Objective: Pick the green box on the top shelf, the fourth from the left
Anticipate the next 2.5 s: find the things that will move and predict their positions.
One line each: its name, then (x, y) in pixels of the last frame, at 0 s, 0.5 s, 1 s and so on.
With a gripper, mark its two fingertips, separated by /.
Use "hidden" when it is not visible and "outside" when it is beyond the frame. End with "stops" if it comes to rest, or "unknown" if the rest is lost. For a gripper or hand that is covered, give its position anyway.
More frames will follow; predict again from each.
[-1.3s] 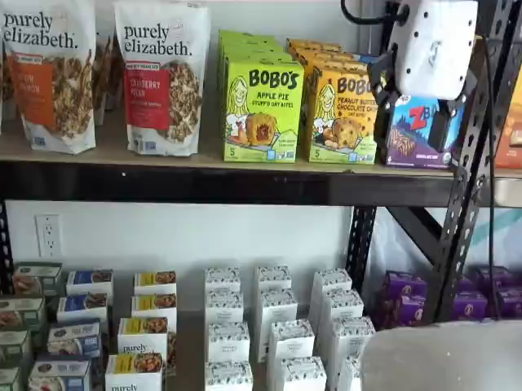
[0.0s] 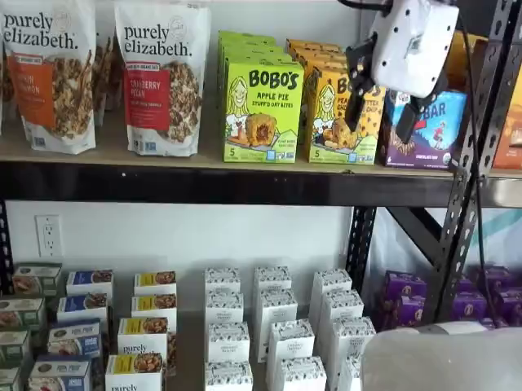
robot gripper: (352, 130)/(404, 143) (329, 120)/(380, 132) (319, 116)/(370, 126) (315, 108)/(364, 118) (303, 102)/(352, 112) (292, 95)/(339, 105)

